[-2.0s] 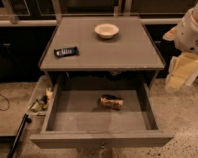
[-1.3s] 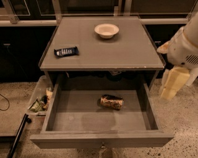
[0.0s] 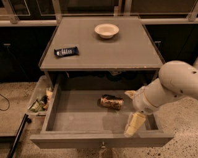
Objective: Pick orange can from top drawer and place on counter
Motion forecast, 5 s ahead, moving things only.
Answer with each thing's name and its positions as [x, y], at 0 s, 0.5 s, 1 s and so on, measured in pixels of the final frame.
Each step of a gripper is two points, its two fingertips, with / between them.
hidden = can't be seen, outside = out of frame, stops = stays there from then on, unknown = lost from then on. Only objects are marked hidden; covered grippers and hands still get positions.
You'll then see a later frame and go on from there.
robot gripper: [125, 93]/[127, 135] [123, 88]/[126, 129] [125, 84]/[129, 123] [124, 85]/[126, 123] [123, 86]/[124, 122] [121, 87]/[121, 121] [119, 86]/[118, 119] [117, 87]/[114, 118] [116, 89]/[112, 116] [116, 91]/[111, 113] [115, 93]/[111, 111]

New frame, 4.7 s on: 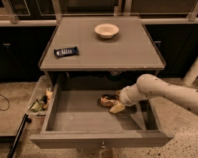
orange can: [112, 102] [112, 102] [112, 100] [113, 95] [115, 88] [117, 75] [120, 62] [121, 51] [122, 42] stops
robot gripper: [115, 92]/[111, 112] [115, 93]/[111, 111] [114, 91]/[112, 108] [114, 87]/[113, 103] [116, 80]/[117, 96] [119, 67]/[119, 84] [121, 54]/[121, 71] [123, 43]/[123, 59] [124, 35]/[123, 51] [125, 36]/[123, 50] [126, 37]/[123, 50]

